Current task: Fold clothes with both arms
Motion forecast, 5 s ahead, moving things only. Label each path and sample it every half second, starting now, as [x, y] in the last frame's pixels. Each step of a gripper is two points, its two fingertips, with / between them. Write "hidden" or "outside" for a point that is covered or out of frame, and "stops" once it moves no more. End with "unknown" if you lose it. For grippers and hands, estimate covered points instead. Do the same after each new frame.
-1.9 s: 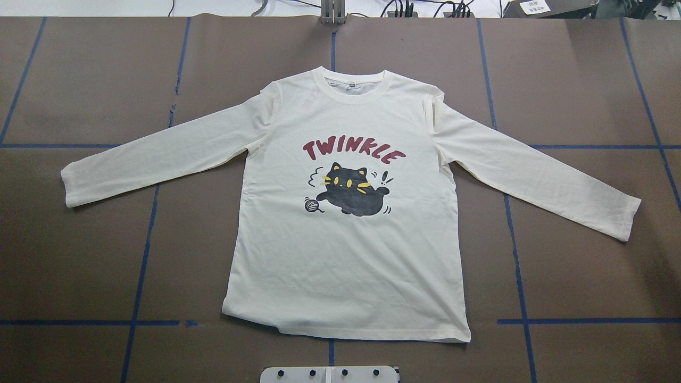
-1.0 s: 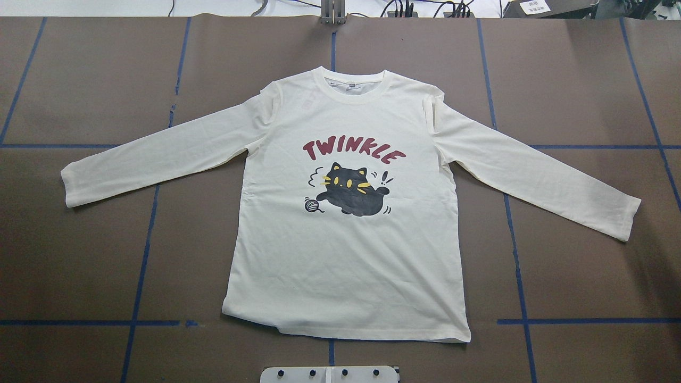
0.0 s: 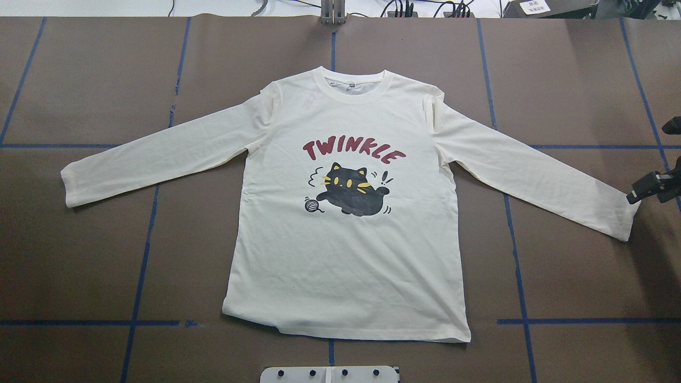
white long-sleeve cat-print shirt: [347, 202] [347, 202] [347, 202] [344, 201] [336, 201] [324, 202] stops
robot's left gripper: outside outside outside outside outside outside outside outside [0, 158]/[37, 160] [46, 157]/[76, 159] [64, 173]/[83, 175]
robot's right gripper: [631, 201]/[660, 200] [625, 200]/[650, 199] [634, 203]/[638, 203] [618, 186]/[618, 186] [480, 144]/[480, 144] [290, 123]/[290, 123] [229, 149]/[237, 152] [233, 112]/[270, 130] [398, 90]/[434, 114] [508, 101]/[544, 121] [519, 106]/[554, 125]

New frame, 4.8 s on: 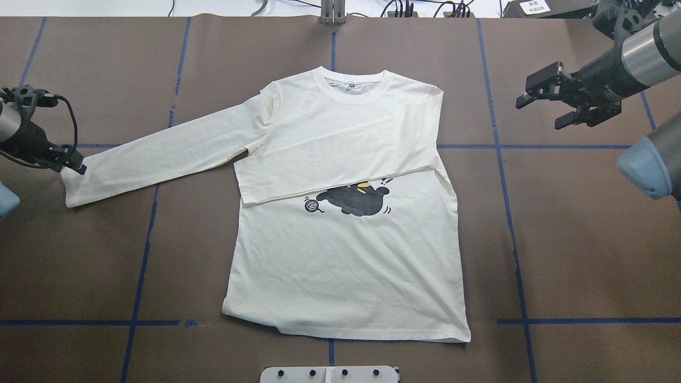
white long-sleeve cat-print shirt: [322, 203] [323, 203] [331, 205] [344, 208] stops
robot's left gripper: [61, 170]/[84, 173] [77, 173]/[77, 173] [118, 143]/[119, 143] [299, 153]/[300, 152] [424, 172]/[425, 171] [404, 163]/[438, 154] [302, 154]/[341, 147] [237, 158]/[269, 154] [230, 159]/[264, 154] stops
robot's right gripper: [518, 106]/[554, 125] [519, 106]/[555, 125] [530, 106]/[566, 125] [579, 102]/[615, 118] [600, 102]/[635, 115] [593, 104]/[629, 118] [496, 162]/[534, 178] [425, 265]/[464, 282] [434, 310]/[470, 327] [447, 323]/[480, 339] [461, 332]/[465, 334]

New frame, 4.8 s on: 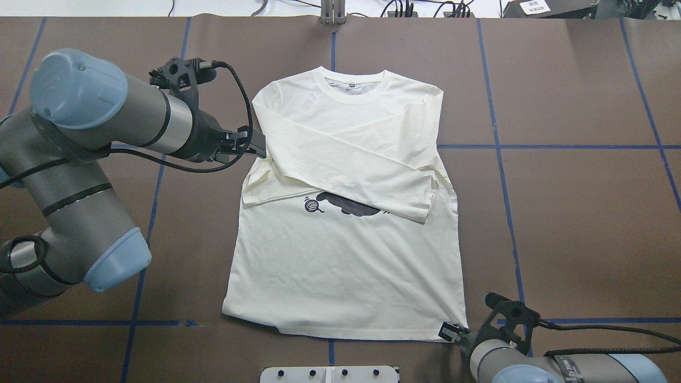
robot's left gripper: [230, 158]/[264, 153] [222, 163]/[256, 156] [195, 182]/[229, 173] [199, 241]/[234, 231] [208, 287]/[242, 278] [213, 305]/[243, 298] [218, 311]/[243, 305] [229, 310]/[232, 309] [224, 316]/[225, 315] [218, 318]/[219, 318] [230, 219]/[231, 219]
robot's right gripper: [455, 328]/[472, 336] [462, 336]/[462, 336] [460, 336]/[460, 336] [468, 336]/[468, 337] [470, 337]/[470, 338] [470, 337]/[470, 338] [470, 337]/[470, 337] [469, 337]/[470, 337] [471, 338]/[471, 338] [478, 336]/[478, 337] [454, 263]/[454, 263]

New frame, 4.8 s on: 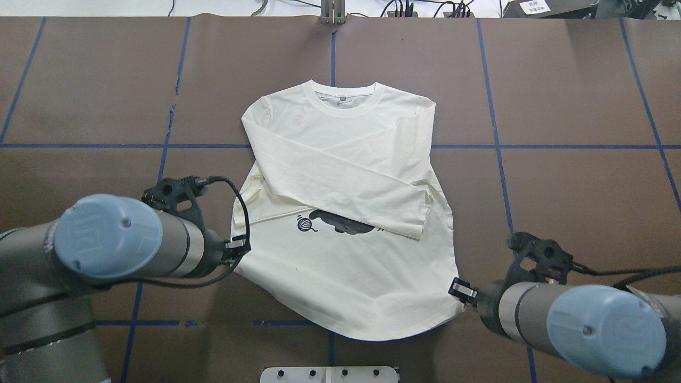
white long-sleeve cat-print shirt: [346, 210] [343, 178] [340, 155] [338, 148] [336, 142] [332, 136] stops
robot's left gripper: [230, 261]/[231, 261] [229, 161]/[230, 161] [239, 131]/[240, 130] [247, 116]/[247, 116] [237, 106]/[238, 106] [230, 95]/[231, 94] [225, 93]/[226, 92] [221, 96]/[226, 95] [215, 93]/[231, 88] [207, 93]/[223, 88] [207, 91]/[224, 85]
robot's right gripper: [467, 299]/[467, 299] [442, 195]/[442, 195] [441, 121]/[441, 121] [434, 101]/[434, 101] [437, 99]/[437, 99] [442, 90]/[442, 90] [445, 93]/[445, 93] [437, 98]/[437, 98] [428, 97]/[442, 104] [427, 157]/[447, 172] [422, 175]/[443, 191]

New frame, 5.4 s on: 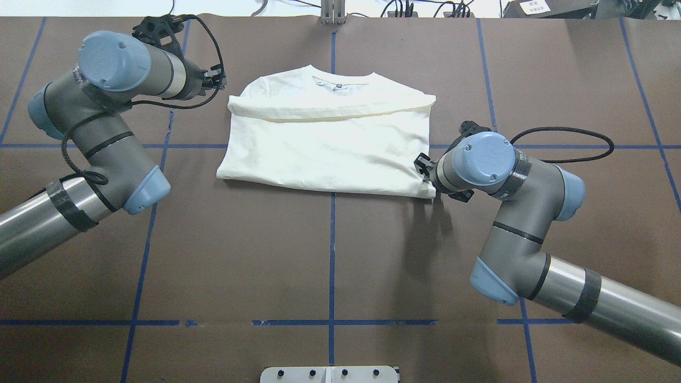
white long-sleeve cat-print shirt: [330, 134] [348, 153] [366, 171] [384, 193] [401, 224] [417, 253] [417, 253] [414, 251] [386, 232] [361, 211] [352, 192]
robot's left gripper: [205, 92]/[222, 86] [199, 96]/[216, 91] [199, 96]/[216, 91] [204, 96]/[222, 90] [234, 119]/[253, 110] [271, 197]/[289, 186] [280, 228]/[298, 218] [285, 228]/[300, 220] [280, 207]/[281, 207] [274, 121]/[275, 121] [299, 89]/[307, 86]
robot's right gripper: [425, 177]/[442, 189] [429, 182]/[429, 182] [440, 194]/[440, 194] [486, 287]/[486, 287] [487, 371]/[499, 376] [482, 294]/[524, 316] [491, 262]/[533, 287] [494, 260]/[536, 285] [495, 258]/[537, 283] [486, 240]/[527, 266] [430, 202]/[467, 227]

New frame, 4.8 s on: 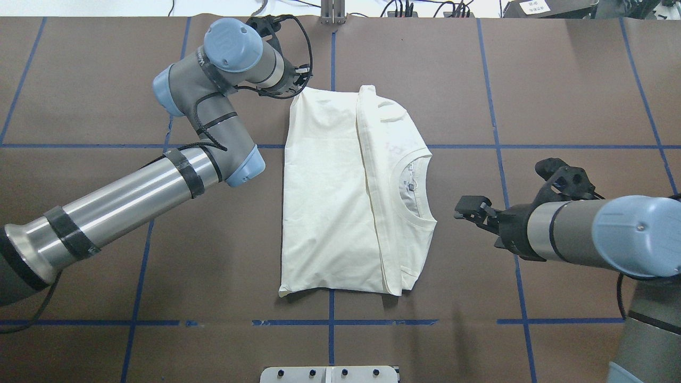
robot's left gripper: [296, 91]/[298, 90] [275, 108]/[296, 100] [236, 116]/[257, 108] [233, 120]/[253, 112] [232, 122]/[253, 114] [232, 122]/[253, 114] [232, 122]/[253, 114] [230, 122]/[251, 113] [226, 125]/[247, 116] stops
robot's right gripper: [458, 215]/[496, 241] [384, 191]/[422, 213] [373, 221]/[415, 224] [378, 253]/[418, 240] [378, 265]/[415, 250] [400, 268]/[437, 251] [452, 264]/[489, 242] [414, 225]/[451, 205] [387, 207]/[422, 189] [400, 207]/[434, 190] [461, 200]/[495, 178]

